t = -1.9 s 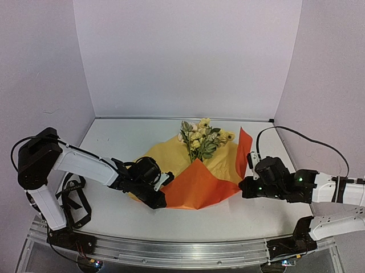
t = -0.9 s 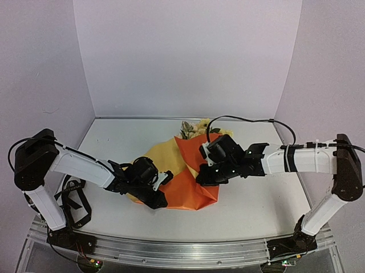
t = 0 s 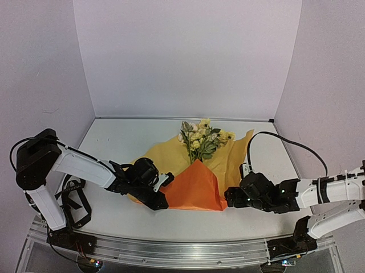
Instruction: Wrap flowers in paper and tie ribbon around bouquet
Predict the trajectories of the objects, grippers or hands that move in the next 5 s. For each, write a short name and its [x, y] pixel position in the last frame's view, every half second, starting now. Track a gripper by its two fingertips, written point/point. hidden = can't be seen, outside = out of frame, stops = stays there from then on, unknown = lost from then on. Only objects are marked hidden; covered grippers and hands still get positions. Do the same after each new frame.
orange and yellow wrapping paper: [189, 175] [196, 175] [196, 176] [196, 176] [197, 175] [196, 175] [195, 175] [197, 176] [197, 178] [199, 179] [201, 180]
left gripper: [166, 209]/[168, 206] [166, 209]/[168, 206] [166, 209]/[168, 206] [166, 209]/[168, 206] [166, 209]/[169, 206] [177, 202]/[180, 199] [193, 201]/[196, 198] [204, 211]/[208, 209] [210, 214]/[213, 211] [199, 215]/[203, 212] [182, 215]/[185, 212]
right gripper: [224, 193]/[228, 205] [227, 187]/[232, 202] [225, 199]/[232, 211] [228, 199]/[232, 211] [238, 199]/[240, 207] [240, 197]/[242, 204] [238, 195]/[239, 201] [237, 196]/[239, 200] [238, 195]/[240, 200] [242, 194]/[244, 198] [247, 193]/[249, 197]

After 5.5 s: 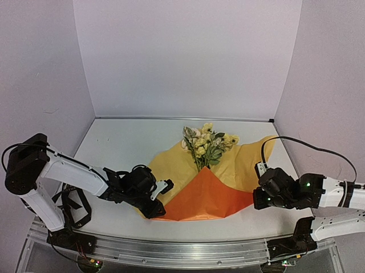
orange and yellow wrapping paper: [204, 181] [195, 182] [185, 185] [178, 187] stops
left gripper: [163, 216]/[166, 213] [168, 214]/[171, 211] [168, 214]/[171, 211] [166, 198]/[168, 195] [168, 184]/[170, 181] [175, 180]/[177, 178] [185, 197]/[187, 194] [187, 197]/[189, 194] [187, 197]/[189, 194] [184, 194]/[185, 191] [181, 195]/[183, 193]
right gripper: [253, 192]/[254, 196] [233, 189]/[234, 192] [198, 195]/[199, 198] [181, 199]/[186, 201] [179, 193]/[187, 195] [194, 190]/[201, 193] [218, 197]/[226, 202] [220, 195]/[228, 201] [220, 195]/[227, 201] [210, 201]/[218, 205] [204, 208]/[212, 213]

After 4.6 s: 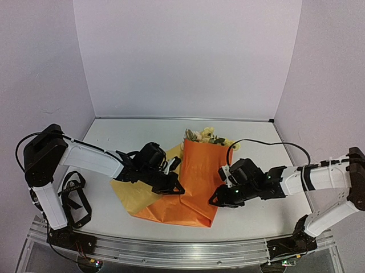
left gripper: [183, 194]/[185, 191] [181, 196]/[182, 193] [177, 197]/[179, 194] [175, 197]/[177, 195] [173, 196]/[175, 193] [173, 197]/[175, 194] [172, 195]/[174, 192] [174, 195]/[176, 192] [179, 201]/[181, 198] [179, 208]/[180, 205] [178, 207]/[181, 205]
right gripper: [209, 201]/[217, 206] [203, 209]/[211, 214] [202, 216]/[209, 222] [203, 220]/[210, 227] [208, 228]/[215, 234] [201, 217]/[208, 225] [200, 222]/[206, 228] [199, 224]/[204, 230] [198, 224]/[204, 230] [198, 217]/[205, 221] [197, 203]/[204, 207]

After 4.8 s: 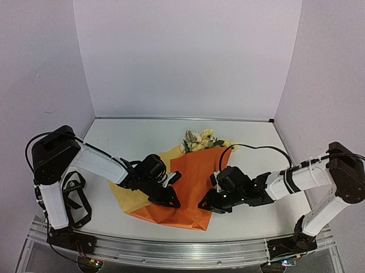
orange and yellow wrapping paper: [172, 188] [170, 186] [170, 186] [171, 186] [169, 184] [169, 184] [169, 184] [170, 184] [171, 184] [171, 183] [169, 180]
bunch of yellow flowers: [202, 160] [198, 158] [198, 158] [198, 157] [196, 156] stops
left gripper: [179, 208]/[181, 205] [178, 206]/[180, 204] [178, 206]/[180, 204] [179, 206]/[181, 203] [178, 205]/[181, 202] [175, 198]/[176, 195] [151, 207]/[157, 204] [133, 218]/[143, 214] [129, 221]/[139, 216] [130, 220]/[135, 217] [126, 213]/[129, 211]
right gripper: [198, 206]/[206, 209] [196, 199]/[201, 204] [204, 191]/[208, 196] [210, 177]/[213, 181] [216, 163]/[218, 168] [208, 175]/[212, 179] [195, 203]/[200, 205] [187, 211]/[192, 212] [181, 208]/[186, 210] [179, 207]/[184, 209] [176, 204]/[181, 205]

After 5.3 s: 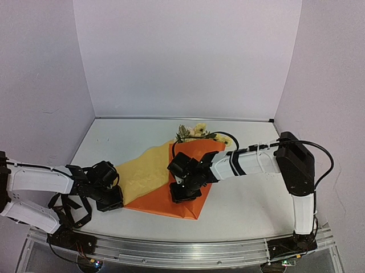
left gripper: [121, 207]/[124, 205] [124, 207]/[133, 201] [156, 200]/[161, 197] [154, 207]/[159, 204] [151, 213]/[157, 211] [139, 212]/[144, 208] [122, 209]/[128, 204] [121, 208]/[125, 203] [122, 207]/[125, 203] [123, 199]/[125, 196] [123, 195]/[125, 193]
right gripper: [173, 201]/[177, 202] [171, 199]/[176, 201] [182, 204]/[187, 205] [179, 207]/[184, 208] [175, 211]/[180, 212] [174, 212]/[179, 213] [173, 212]/[179, 213] [173, 212]/[179, 213] [173, 212]/[179, 213] [173, 211]/[178, 212] [169, 211]/[175, 213]

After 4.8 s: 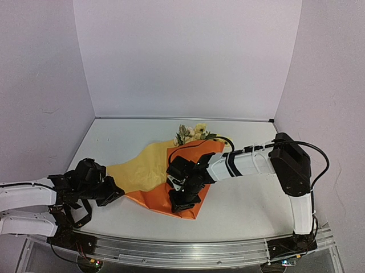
orange and yellow wrapping paper: [167, 176] [167, 177] [169, 177] [176, 176] [181, 175] [184, 176] [188, 176] [191, 176] stops
left gripper: [123, 195]/[125, 192] [123, 195]/[125, 193] [126, 195]/[127, 192] [141, 190]/[142, 187] [154, 188]/[155, 186] [169, 189]/[170, 186] [184, 189]/[186, 186] [195, 189]/[196, 186] [203, 187]/[204, 185] [205, 189]/[207, 186] [206, 191]/[208, 188]
right gripper: [172, 211]/[177, 212] [166, 212]/[171, 213] [162, 213]/[167, 214] [163, 212]/[168, 213] [168, 206]/[173, 207] [181, 203]/[186, 205] [193, 200]/[198, 202] [204, 189]/[209, 193] [213, 173]/[220, 178] [210, 168]/[218, 172] [205, 168]/[214, 172]

